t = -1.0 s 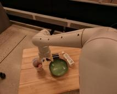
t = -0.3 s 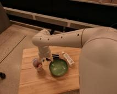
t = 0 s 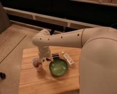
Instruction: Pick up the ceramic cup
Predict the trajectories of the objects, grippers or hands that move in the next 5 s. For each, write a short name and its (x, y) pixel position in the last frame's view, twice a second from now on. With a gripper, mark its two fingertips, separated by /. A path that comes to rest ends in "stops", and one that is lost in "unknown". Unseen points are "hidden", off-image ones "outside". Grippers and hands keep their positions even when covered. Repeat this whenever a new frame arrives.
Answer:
pale ceramic cup: (38, 65) (38, 65) (38, 65) (38, 65) (38, 65) (38, 65) (38, 65) (38, 65) (38, 64) (36, 61) (33, 57)
robot's right gripper: (41, 62)/(52, 61) (41, 62)/(52, 61) (41, 62)/(52, 61) (33, 59)/(44, 56) (30, 59)/(42, 55) (36, 59)/(47, 57) (38, 60)/(48, 58) (38, 61)/(48, 59) (40, 62)/(44, 62) (40, 60)/(41, 60) (37, 55)/(38, 55)

